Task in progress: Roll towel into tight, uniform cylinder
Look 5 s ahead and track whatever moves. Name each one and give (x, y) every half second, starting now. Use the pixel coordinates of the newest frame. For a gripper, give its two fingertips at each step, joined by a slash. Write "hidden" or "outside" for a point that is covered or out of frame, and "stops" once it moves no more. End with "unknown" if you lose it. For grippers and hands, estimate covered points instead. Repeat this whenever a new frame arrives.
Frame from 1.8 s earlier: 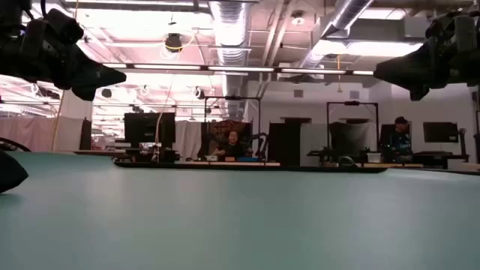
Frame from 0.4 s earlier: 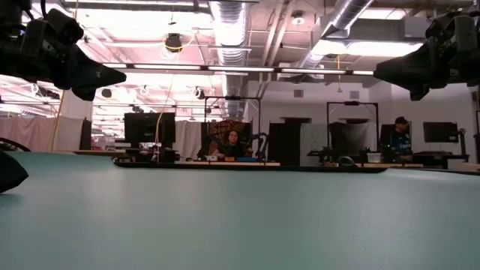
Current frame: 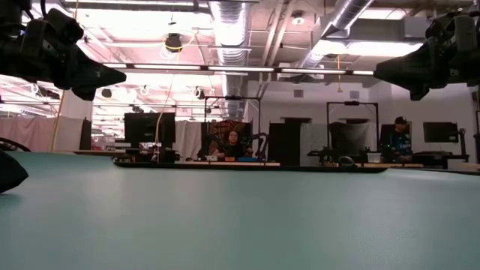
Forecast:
robot's left gripper: (124, 75)/(124, 75) (124, 75)/(124, 75) (125, 74)/(125, 74) (127, 73)/(127, 73) outside (130, 26)/(123, 13) (46, 64)/(34, 60) outside outside outside outside
robot's right gripper: (372, 81)/(370, 87) (371, 81)/(369, 88) (371, 68)/(369, 76) (373, 56)/(371, 60) (371, 82)/(370, 88) (372, 85)/(370, 91) (373, 93)/(372, 98) (375, 98)/(372, 101) (375, 100)/(373, 104) stops

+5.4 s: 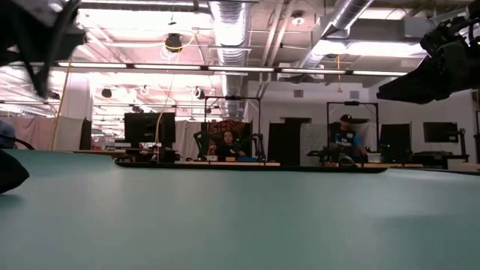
black cloth towel: (10, 173) (34, 139) (124, 154) (251, 135) (241, 152) (241, 154) (241, 154) (241, 154) (244, 151) stops
robot's left gripper: outside (89, 121)/(89, 121) (224, 100)/(224, 100) (288, 42)/(288, 42) (276, 64)/(276, 64) (277, 66)/(277, 66) (282, 64)/(282, 64) (275, 69)/(275, 69) (277, 66)/(277, 66) (289, 46)/(289, 46) (286, 54)/(286, 54)
robot's right gripper: (375, 102)/(374, 106) (375, 101)/(374, 107) (371, 91)/(369, 100) (349, 97)/(348, 105) (331, 94)/(328, 95) (289, 139)/(292, 123) (266, 146)/(274, 125) (278, 98)/(279, 98) (309, 84)/(309, 84) (300, 137)/(300, 122) (285, 118)/(296, 105)

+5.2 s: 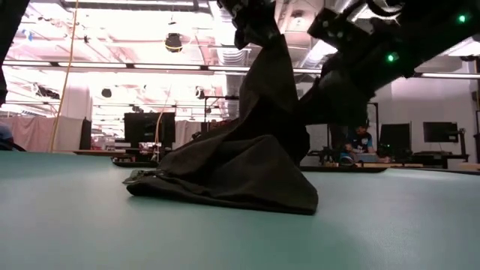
black cloth towel: (246, 151) (247, 151) (257, 149) (284, 145) (285, 156) (285, 156) (285, 156) (285, 156) (286, 156) (291, 157) (302, 161)
robot's left gripper: (286, 54)/(286, 54) (289, 51)/(289, 51) (273, 59)/(273, 59) (249, 51)/(249, 51) (213, 51)/(211, 47) (221, 109)/(222, 111) (245, 148)/(247, 152) (247, 149)/(251, 160) (243, 160)/(250, 174) (245, 159)/(245, 159) (247, 173)/(247, 176)
robot's right gripper: (283, 132)/(293, 116) (268, 115)/(284, 97) (287, 63)/(287, 63) (325, 105)/(325, 105) (327, 112)/(327, 112) stops

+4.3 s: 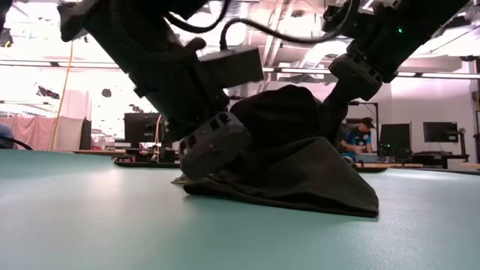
black cloth towel: (287, 156) (297, 159) (304, 161) (298, 160) (288, 159) (280, 152) (270, 123) (276, 86) (283, 86) (280, 86) (269, 98)
robot's left gripper: (243, 164)/(246, 168) (246, 133)/(246, 134) (264, 151)/(270, 161) (258, 157)/(267, 170) (255, 173)/(256, 174) (216, 116)/(216, 116) (181, 42)/(181, 42) (169, 8)/(169, 8) outside outside outside
robot's right gripper: (325, 114)/(325, 114) (326, 112)/(326, 112) (326, 112)/(327, 112) (327, 113)/(327, 113) (327, 114)/(327, 114) (327, 114)/(327, 114) (315, 63)/(315, 63) (325, 11)/(325, 11) outside outside (345, 18)/(345, 18)

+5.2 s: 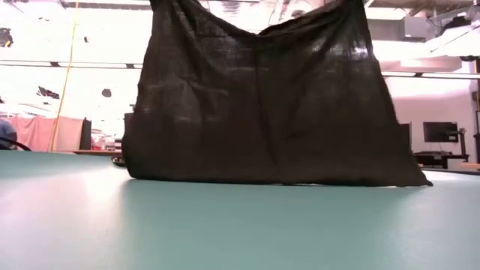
black cloth towel: (266, 105) (274, 87) (254, 92) (254, 115) (264, 136) (263, 141) (255, 146) (253, 152) (253, 157) (252, 157) (249, 159)
robot's left gripper: outside outside outside (167, 18)/(167, 18) (184, 67)/(184, 67) (183, 74)/(183, 74) (168, 80)/(168, 80) (166, 103)/(166, 103) (168, 107)/(168, 107) (168, 97)/(168, 97) (167, 116)/(167, 116)
robot's right gripper: (340, 7)/(340, 7) outside outside (338, 52)/(338, 52) (343, 80)/(343, 80) (336, 93)/(336, 93) (312, 98)/(312, 98) (313, 104)/(313, 104) (314, 115)/(314, 115) (320, 114)/(320, 114) (324, 125)/(326, 122)

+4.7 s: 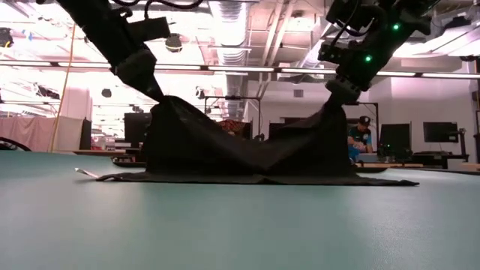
black cloth towel: (251, 157) (247, 161) (244, 164) stops
robot's left gripper: (167, 100)/(167, 100) (166, 125)/(166, 125) stops
robot's right gripper: (323, 117)/(324, 117) (333, 131)/(333, 124) (326, 158)/(320, 148) (325, 181)/(318, 169) (326, 190)/(318, 178) (321, 178)/(321, 177) (316, 172)/(316, 171) (325, 180)/(322, 177) (324, 180)/(321, 176) (323, 181)/(321, 177) (322, 181)/(314, 172)

